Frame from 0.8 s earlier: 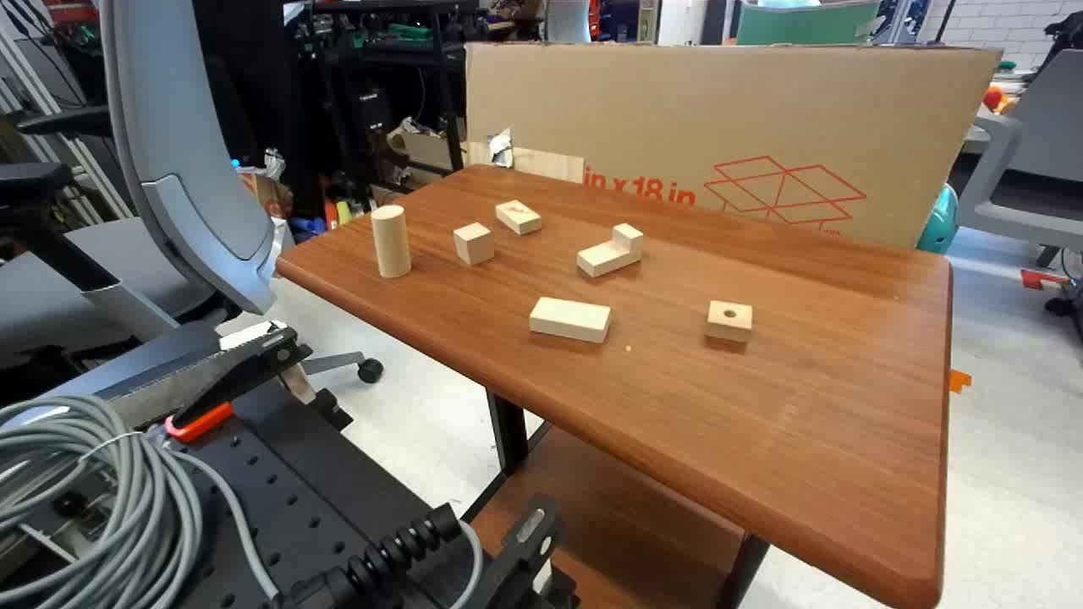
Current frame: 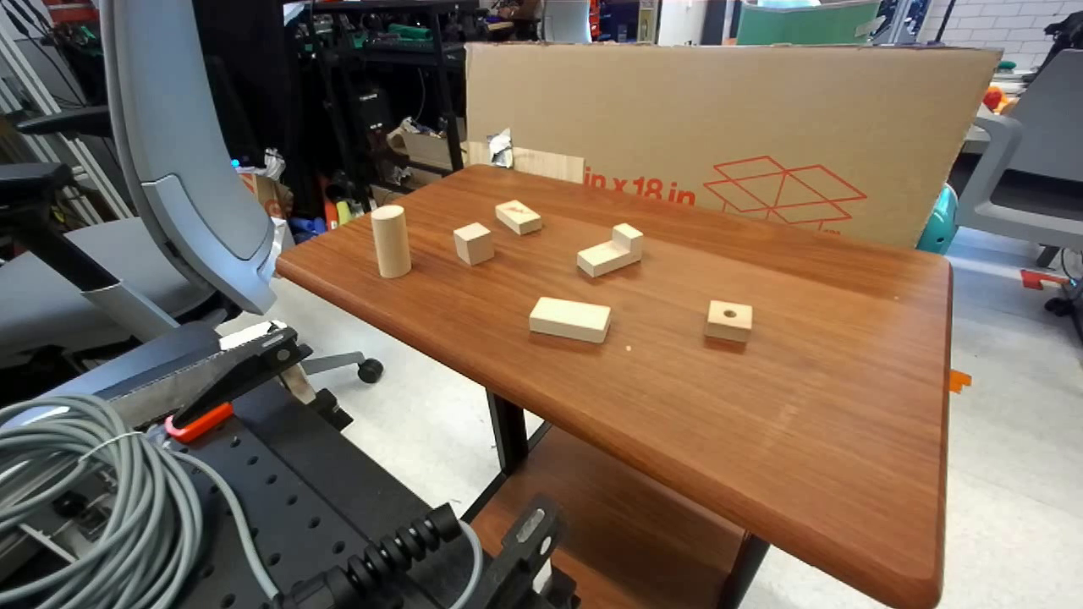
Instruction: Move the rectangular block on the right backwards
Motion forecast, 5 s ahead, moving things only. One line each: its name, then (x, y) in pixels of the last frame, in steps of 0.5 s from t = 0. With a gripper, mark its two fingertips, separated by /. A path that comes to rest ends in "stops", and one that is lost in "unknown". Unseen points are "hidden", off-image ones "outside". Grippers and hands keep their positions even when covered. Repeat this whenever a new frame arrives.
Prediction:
long rectangular wooden block: (570, 320) (570, 320) (570, 320) (570, 320) (570, 320) (570, 320) (571, 320) (584, 321) (611, 301) (660, 274) (723, 249)
gripper: outside outside outside (676, 166)/(521, 170) (638, 271)/(515, 254) (641, 317)/(535, 298) (639, 335)/(539, 316) (630, 330)/(553, 322) (642, 312)/(571, 306) (723, 239)/(648, 221) (856, 144)/(769, 129)

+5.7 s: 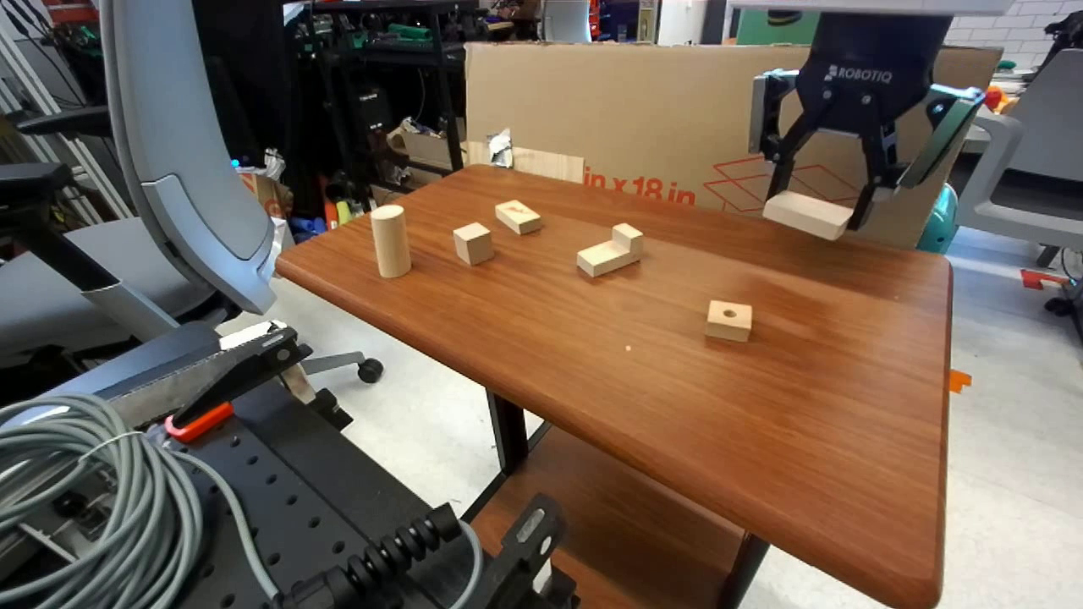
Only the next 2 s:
long rectangular wooden block: (807, 215) (802, 236) (798, 258) stops
gripper: (851, 229)/(777, 208) (835, 274)/(766, 256) (849, 262)/(753, 242) (851, 203)/(742, 191) (803, 193)/(673, 190)

